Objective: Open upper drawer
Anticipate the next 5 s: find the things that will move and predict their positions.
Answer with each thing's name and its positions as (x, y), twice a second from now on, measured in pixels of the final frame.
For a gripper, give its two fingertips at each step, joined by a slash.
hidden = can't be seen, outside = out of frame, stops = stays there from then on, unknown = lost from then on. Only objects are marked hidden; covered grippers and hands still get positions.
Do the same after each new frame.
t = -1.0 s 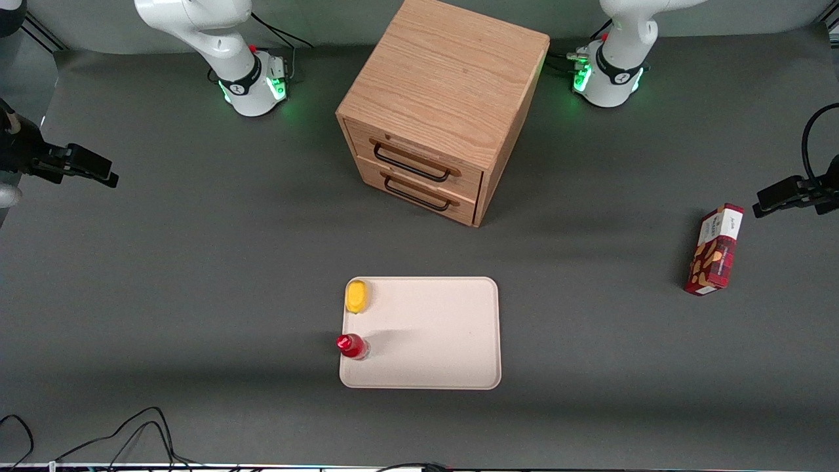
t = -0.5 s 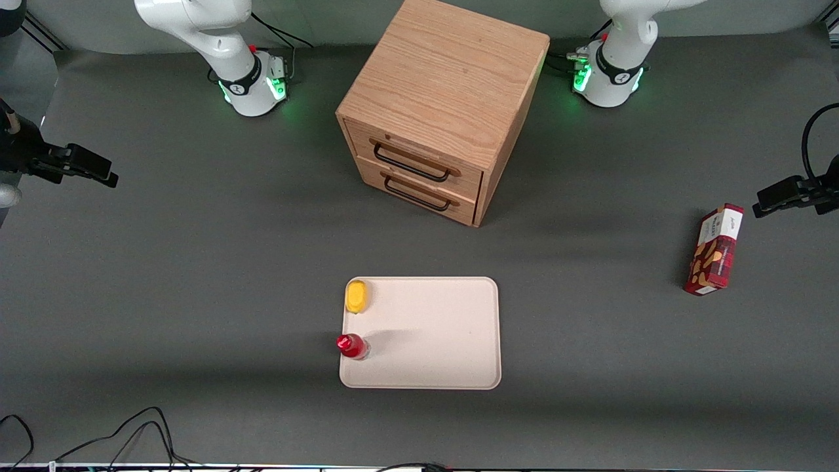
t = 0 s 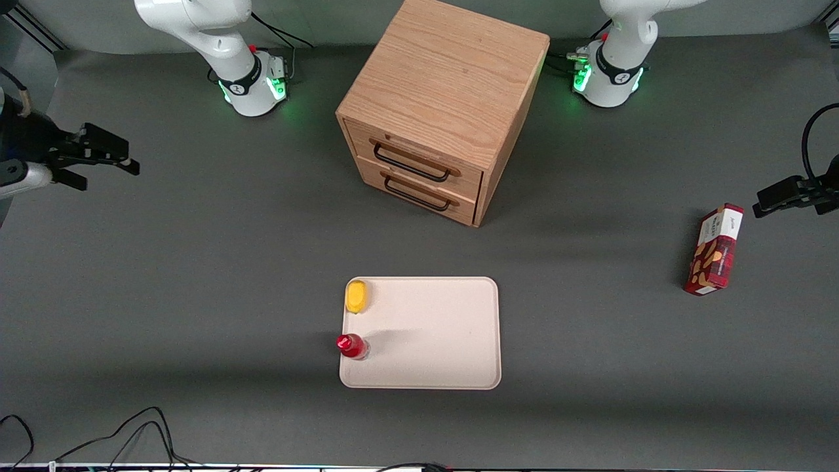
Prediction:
wooden upper drawer with black handle: (437, 111) (437, 111) (437, 111) (437, 111) (437, 111) (437, 113) (425, 137) (412, 163) (402, 182) (394, 199) (393, 202)
gripper: (92, 186)/(140, 171) (217, 195)/(251, 161) (339, 206)/(362, 170) (381, 205)/(401, 170) (395, 195)/(414, 160) (391, 198)/(410, 164) (385, 223)/(406, 190) (366, 254)/(388, 223) (351, 274)/(375, 243) (336, 298)/(361, 268) (330, 301)/(355, 269)

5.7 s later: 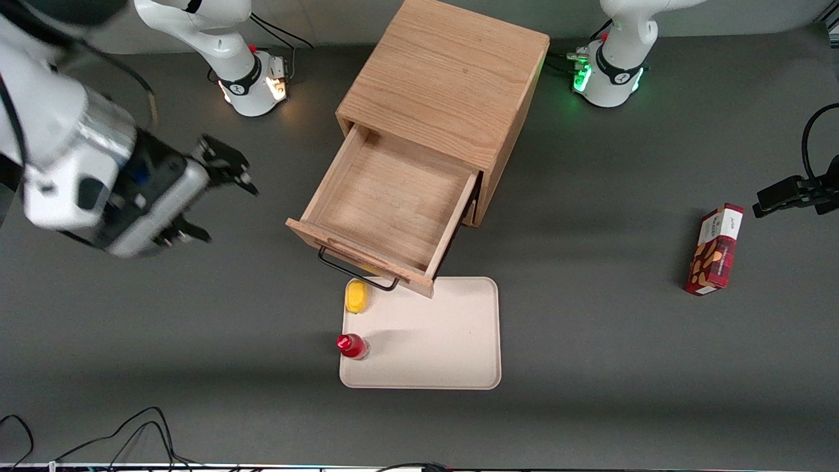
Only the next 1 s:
gripper: (212, 237)/(255, 195) (105, 157)/(158, 138) (98, 123)/(149, 118)

